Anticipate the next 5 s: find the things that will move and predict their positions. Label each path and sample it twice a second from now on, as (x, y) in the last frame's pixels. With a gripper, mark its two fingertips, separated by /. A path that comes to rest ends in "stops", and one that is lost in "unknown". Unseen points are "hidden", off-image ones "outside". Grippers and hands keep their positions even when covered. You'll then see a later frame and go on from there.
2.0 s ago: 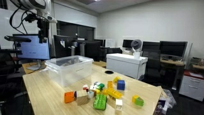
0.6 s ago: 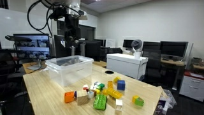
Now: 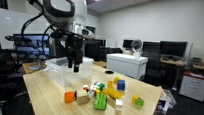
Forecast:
wooden cube: (82, 97) (83, 98) (83, 98) (79, 87) (73, 61) (70, 56) (72, 72) (72, 72) (72, 72) (72, 72) hidden
gripper: (76, 72)/(71, 68) (82, 93)/(76, 86) (86, 103)/(81, 96) (85, 91)/(82, 88) (77, 57)/(73, 57) (71, 49)/(67, 49) (83, 53)/(78, 52) (81, 65)/(76, 62) (80, 68)/(75, 65) (79, 78)/(76, 74) (73, 91)/(71, 84)

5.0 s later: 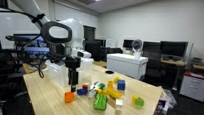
orange brick: (69, 97) (69, 97) (73, 86) (76, 75) (75, 64) (70, 54) (71, 73) (70, 75) stops
gripper: (73, 91)/(71, 84) (72, 103)/(69, 95) (72, 105)/(71, 101) (74, 94)/(73, 92) (82, 59)/(80, 59) (72, 56)/(70, 56) (78, 57)/(73, 56) (85, 65)/(80, 63) (84, 79)/(77, 75) (87, 89)/(78, 85) (91, 90)/(83, 87)

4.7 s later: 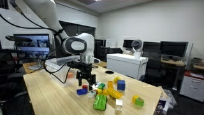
red block: (85, 87) (80, 87) (75, 87) (80, 75) (82, 56) (72, 68) (63, 78) (63, 78) hidden hidden (63, 78)
long dark blue brick: (82, 92) (79, 93) (76, 94) stops
gripper: (90, 90)/(81, 86) (89, 89)/(84, 87) (79, 90)/(76, 88) (84, 77)/(82, 76) (86, 58)/(83, 58) (73, 56)/(69, 56) (84, 59)/(78, 58) (84, 71)/(74, 68) (79, 85)/(65, 82) (81, 90)/(68, 89) (85, 95)/(74, 94)

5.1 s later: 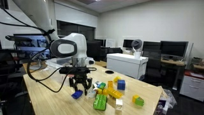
long dark blue brick: (77, 94) (77, 96) (77, 96) (77, 96) (77, 96) (77, 96) (77, 95) (77, 93) (76, 76) (75, 59) (74, 55)
green toy car base: (100, 102) (100, 102) (100, 105) (100, 107) stops
pale blue-white block: (92, 94) (92, 94) (95, 96) (98, 97) stops
brown block: (95, 92) (95, 92) (97, 94) (99, 95) stops
gripper: (86, 95)/(77, 94) (85, 94)/(84, 94) (92, 93)/(87, 91) (91, 97)/(85, 93) (83, 96)/(80, 92) (75, 97)/(76, 90) (79, 99)/(80, 92) (80, 97)/(80, 94) (86, 86)/(85, 84) (88, 55)/(86, 55) (75, 51)/(73, 50)

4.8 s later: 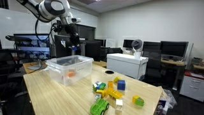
long dark blue brick: (75, 48) (74, 64) (73, 78) stops
green toy car base: (99, 107) (99, 107) (99, 107) (99, 107) (99, 107) (99, 107) (99, 107) (93, 101) (88, 85) (84, 63) (74, 55)
pale blue-white block: (98, 97) (98, 97) (98, 97) (98, 97) (98, 97) (98, 97) (98, 97) hidden hidden (95, 91) (95, 91)
gripper: (79, 49)/(78, 49) (78, 52)/(75, 51) (89, 59)/(79, 58) (94, 76)/(84, 72) (101, 91)/(90, 86) (106, 107)/(93, 99) outside/(92, 108) (96, 110)/(87, 104) (92, 90)/(84, 86) (90, 64)/(82, 63) (78, 55)/(71, 55)

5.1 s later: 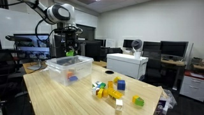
green toy car base: (70, 53) (71, 64) (72, 75) stops
gripper: (75, 56)/(68, 55) (75, 55)/(65, 55) (87, 54)/(77, 53) (98, 62)/(87, 61) (103, 76)/(92, 74) (103, 84)/(92, 81) (106, 88)/(94, 85) (107, 88)/(94, 86) (105, 88)/(93, 86) (102, 89)/(92, 87) (100, 89)/(95, 88)

